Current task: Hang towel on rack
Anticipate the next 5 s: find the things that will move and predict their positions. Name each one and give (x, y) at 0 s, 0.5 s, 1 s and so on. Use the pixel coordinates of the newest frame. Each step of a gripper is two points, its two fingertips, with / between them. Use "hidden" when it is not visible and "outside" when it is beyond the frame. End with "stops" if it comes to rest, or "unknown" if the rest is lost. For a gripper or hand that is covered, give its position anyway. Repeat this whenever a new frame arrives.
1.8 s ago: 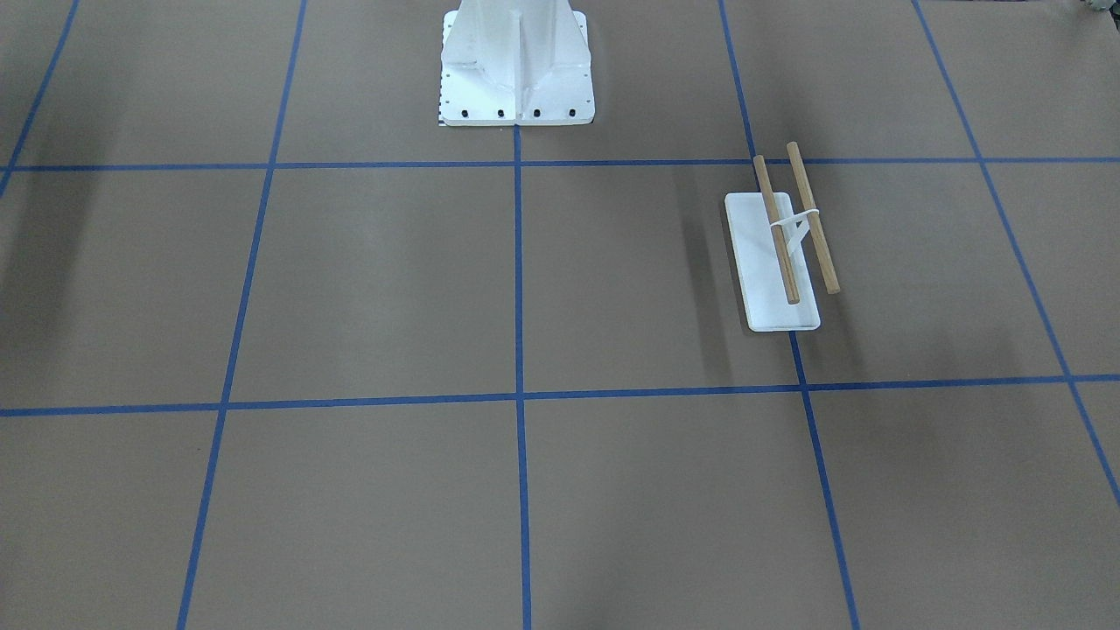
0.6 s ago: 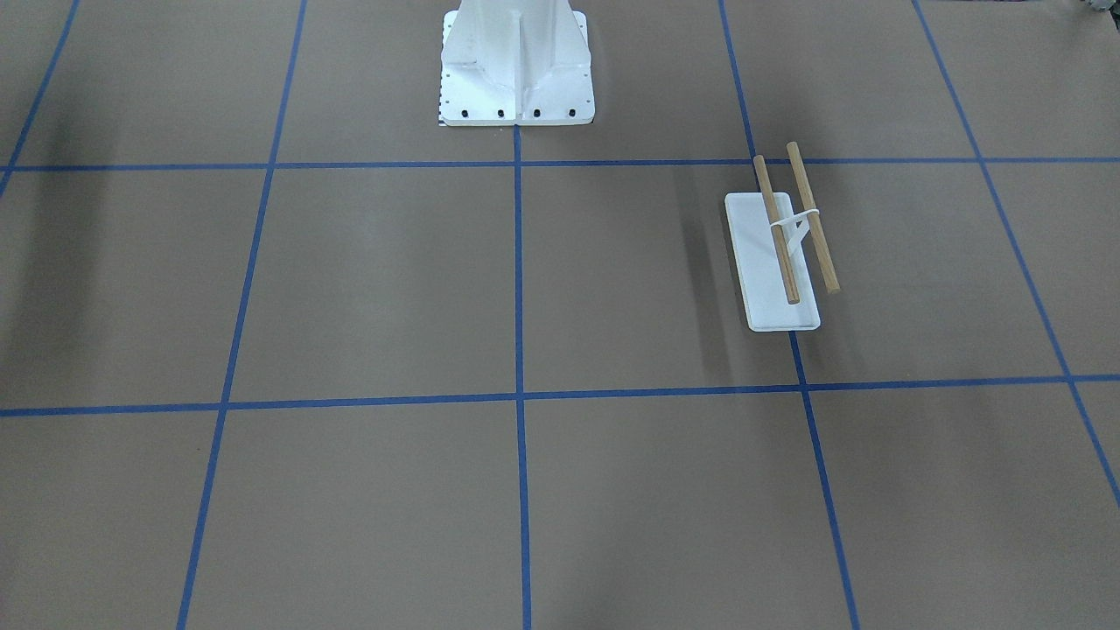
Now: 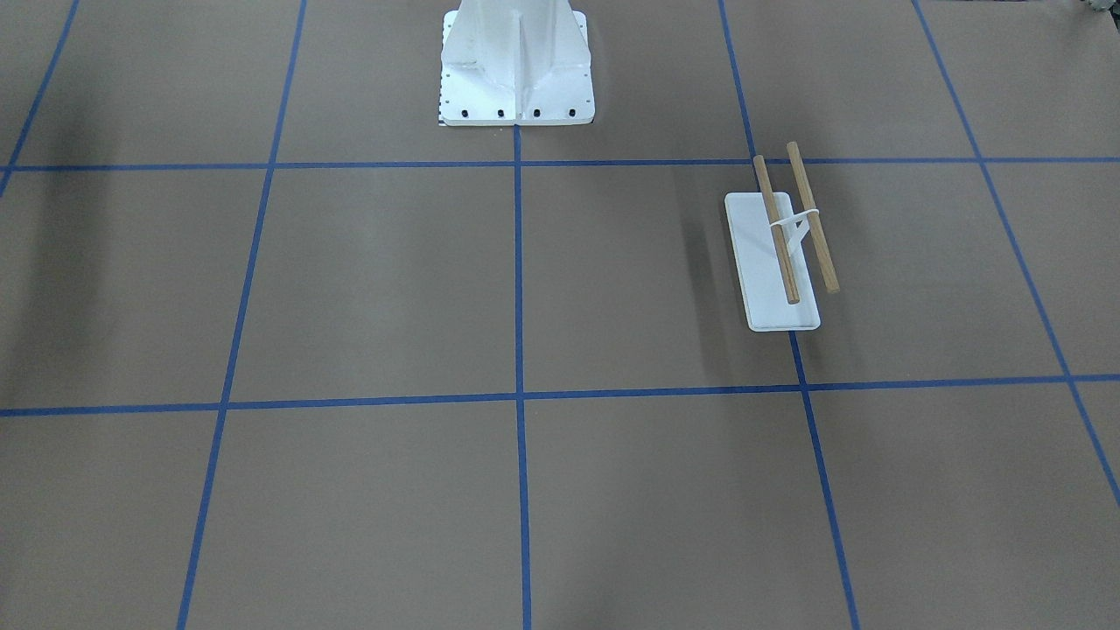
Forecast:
robot's left gripper: outside outside outside outside outside outside outside outside outside outside outside/(1106, 256)
robot's right gripper: outside outside outside outside outside outside outside outside outside outside (132, 365)/(127, 367)

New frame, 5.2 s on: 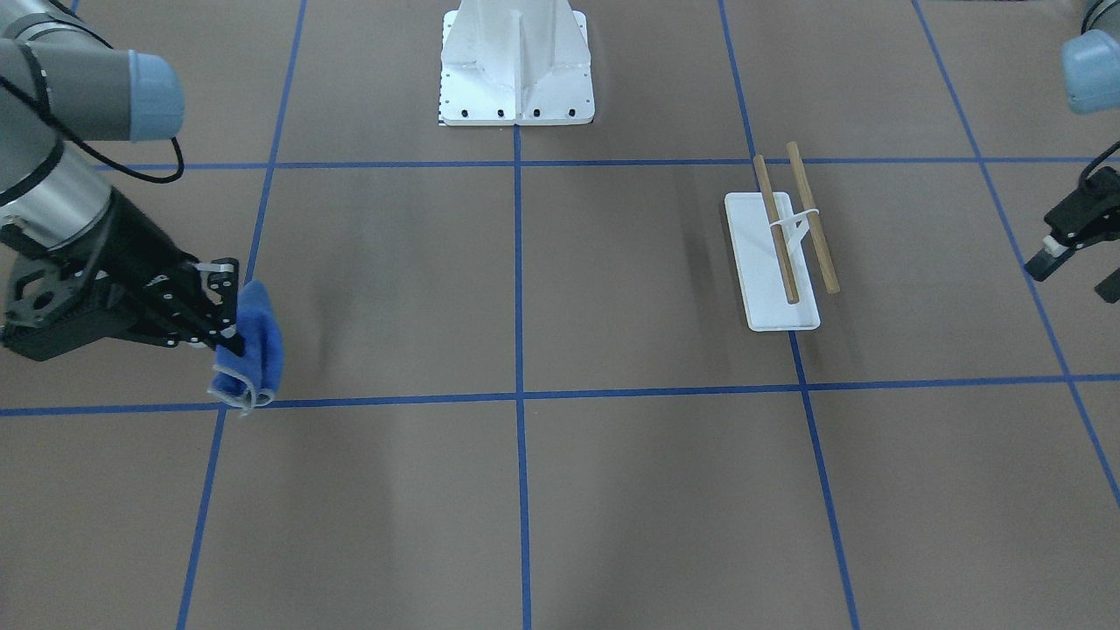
blue towel: (250, 348) (409, 309) (502, 278) (548, 253) (553, 250) (553, 250) (553, 251) (554, 253) (554, 254) (560, 257) (580, 262)
robot's left gripper: (1109, 294)/(1040, 273) (807, 299)/(747, 282) (668, 271)/(619, 273) (632, 259)/(587, 270) (598, 255)/(569, 260) (587, 252)/(566, 254) (596, 249)/(572, 251) (596, 246)/(572, 248) (587, 244)/(570, 246) (576, 239)/(575, 239) (583, 240)/(582, 240)
robot's right gripper: (239, 351)/(235, 353) (438, 288)/(434, 290) (543, 241)/(539, 243) (566, 223)/(563, 225) (571, 220)/(567, 222) (571, 221)/(568, 223) (569, 224)/(565, 226) (567, 227)/(563, 229) (567, 227)/(563, 229) (565, 228)/(561, 231) (563, 229)/(548, 236)

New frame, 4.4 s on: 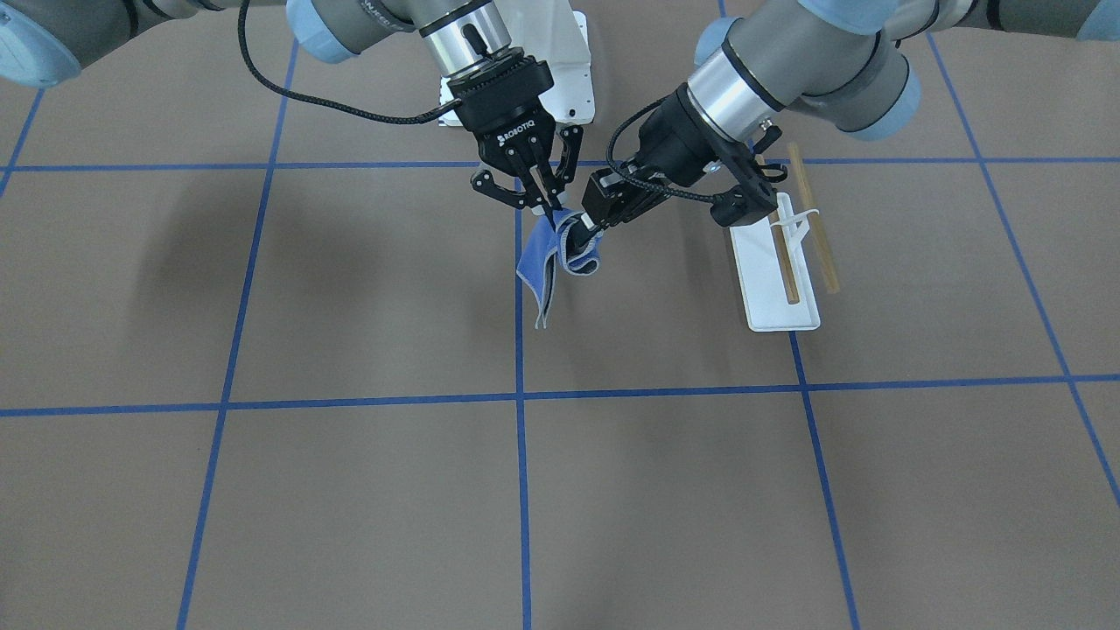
blue towel: (555, 256) (575, 260) (595, 265) (634, 266) (696, 263) (741, 261) (768, 261) (794, 261) stops
robot's left gripper: (576, 241)/(575, 241) (581, 239)/(580, 239) (592, 245)/(591, 245) (639, 243)/(638, 243) (720, 241)/(719, 241) (813, 233)/(812, 233) (885, 239)/(883, 238) (902, 257)/(899, 257) (939, 268)/(901, 263) (997, 278)/(950, 271) outside/(1064, 271)
robot's right gripper: (565, 228)/(561, 230) (562, 230)/(556, 233) (534, 231)/(478, 256) (396, 291)/(313, 313) (231, 338)/(139, 362) (82, 366)/outside (36, 364)/outside (34, 366)/outside (31, 363)/outside outside outside

